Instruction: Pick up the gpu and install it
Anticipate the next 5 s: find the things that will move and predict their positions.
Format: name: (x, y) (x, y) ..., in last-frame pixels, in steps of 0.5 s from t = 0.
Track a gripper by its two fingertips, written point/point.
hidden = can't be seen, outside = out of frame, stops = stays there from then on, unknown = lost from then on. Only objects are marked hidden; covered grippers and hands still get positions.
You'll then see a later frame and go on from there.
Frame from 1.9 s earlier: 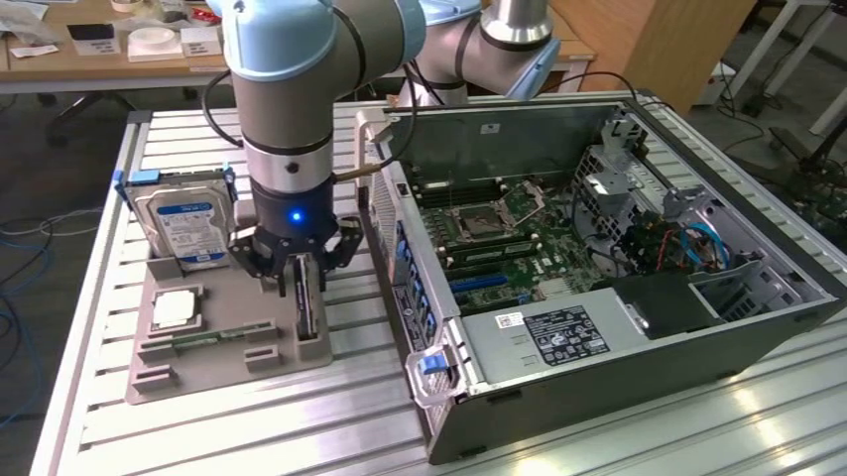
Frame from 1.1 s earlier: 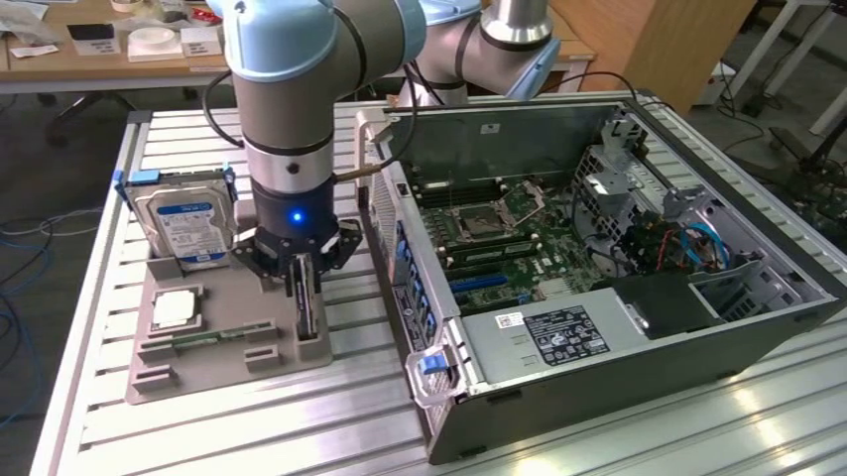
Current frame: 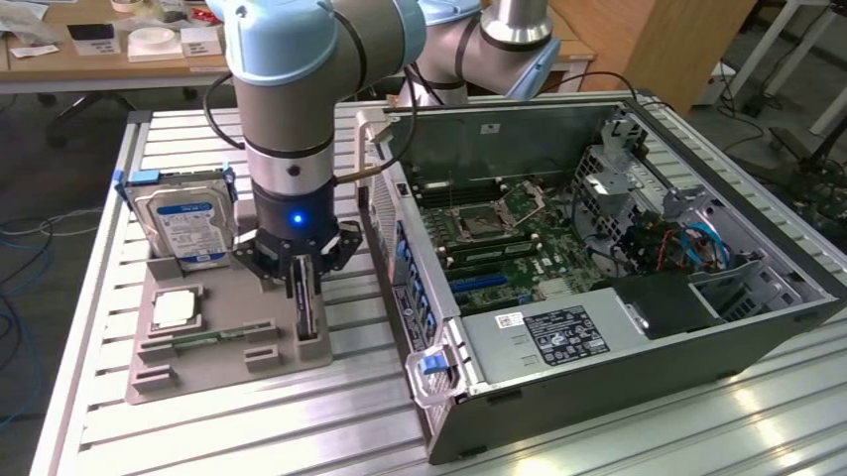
gripper: (315, 290)/(290, 293) (315, 290)/(290, 293) (315, 290)/(290, 293) (312, 291)/(294, 293) (310, 291)/(295, 293) (310, 291)/(295, 293) (310, 291)/(295, 293) (310, 291)/(295, 293) (310, 288)/(295, 290) (309, 283)/(294, 285) (308, 274)/(292, 276)

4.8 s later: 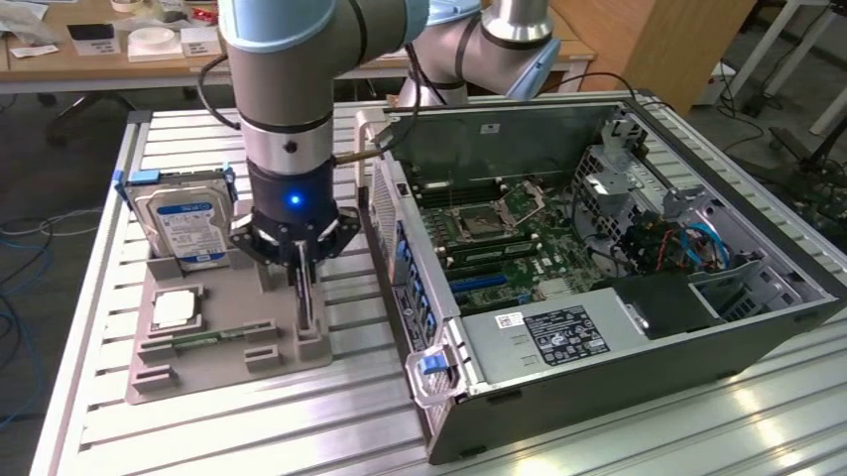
graphics card: (303, 280) (301, 268) (299, 257) (298, 245) (296, 234) (295, 222) (293, 210) (290, 193) (287, 176) (285, 157) (282, 138)
gripper: (309, 278)/(293, 280) (307, 267)/(291, 268) (305, 254)/(289, 256) (304, 244)/(287, 246) (304, 240)/(286, 243) (302, 227)/(284, 230) (300, 212)/(281, 214) (298, 195)/(278, 197) (296, 177)/(275, 179) (293, 159)/(272, 161) (291, 140)/(269, 141)

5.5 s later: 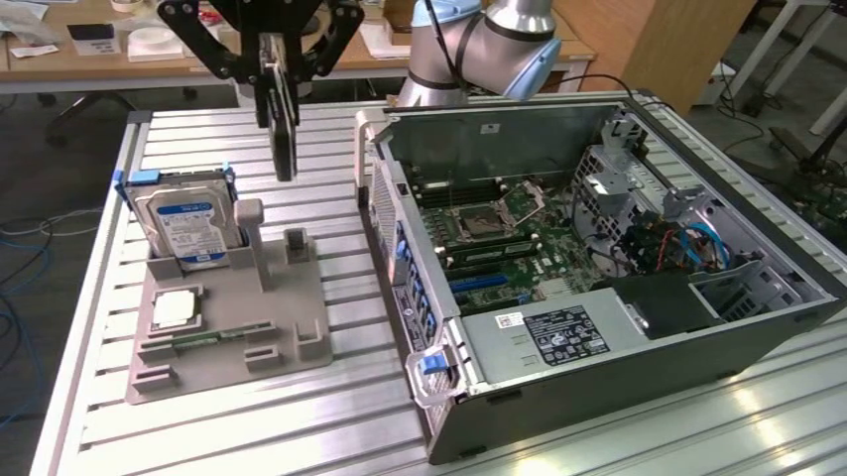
graphics card: (281, 119) (294, 119) (308, 119) (321, 119) (340, 119) (378, 120) (402, 122) (422, 123) (435, 123) (448, 124) (461, 124)
gripper: (289, 126)/(267, 127) (291, 125)/(268, 127) (309, 125)/(287, 126) (324, 125)/(302, 127) (340, 125)/(319, 127) (362, 126)/(342, 127) (407, 129)/(388, 130) (420, 130)/(402, 131) (434, 131)/(416, 132) (447, 132)/(429, 133) (459, 133)/(442, 134)

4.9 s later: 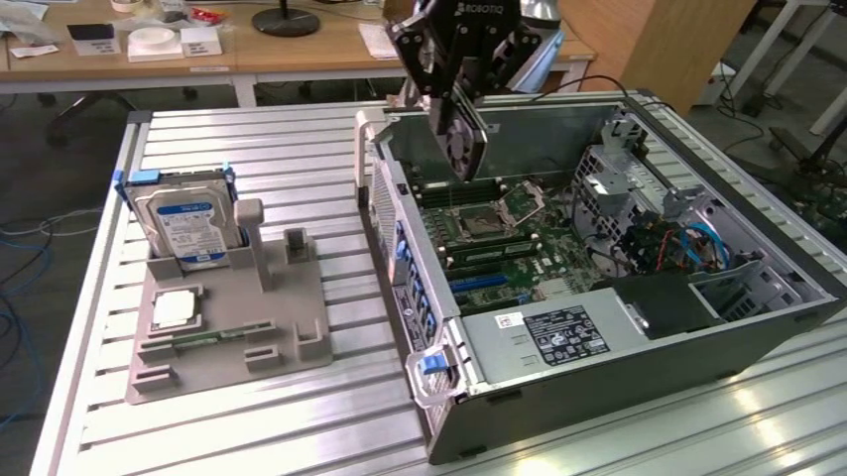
graphics card: (458, 124) (472, 125) (486, 125) (500, 126) (514, 127) (528, 128) (542, 129) (556, 130) stops
gripper: (457, 133)/(440, 134) (470, 133)/(453, 135) (482, 134)/(466, 135) (497, 134)/(481, 136) (511, 135)/(496, 136) (525, 135)/(510, 136) (538, 136)/(524, 137) (554, 138)/(541, 139) stops

